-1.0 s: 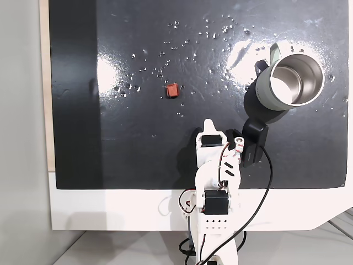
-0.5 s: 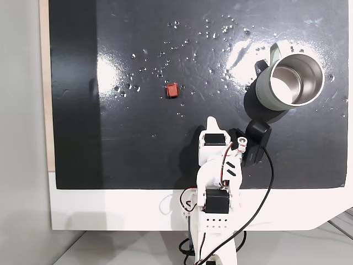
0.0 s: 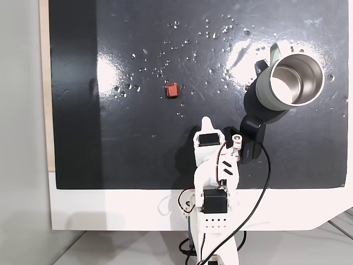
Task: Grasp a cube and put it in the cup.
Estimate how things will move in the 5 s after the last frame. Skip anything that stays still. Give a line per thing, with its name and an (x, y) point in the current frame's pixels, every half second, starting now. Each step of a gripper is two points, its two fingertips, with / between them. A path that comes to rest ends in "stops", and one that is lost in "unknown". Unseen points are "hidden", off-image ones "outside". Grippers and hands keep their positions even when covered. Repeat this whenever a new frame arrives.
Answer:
gripper: (214, 120)/(214, 120) (207, 108)/(207, 108) (191, 93)/(191, 93) (184, 88)/(184, 88) (185, 90)/(182, 80) (186, 95)/(179, 72) (186, 96)/(180, 74) (184, 100)/(179, 82) (185, 103)/(183, 97) (184, 103)/(182, 96) (198, 97)/(197, 89)

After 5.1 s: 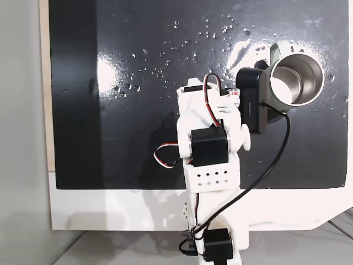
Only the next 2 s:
small red cube: hidden (242, 69) (290, 62) (306, 69) (305, 79)
gripper: (199, 98)/(198, 90) (254, 74)/(256, 65) (306, 65)/(310, 57) (312, 77)/(315, 69) (311, 89)/(313, 82)

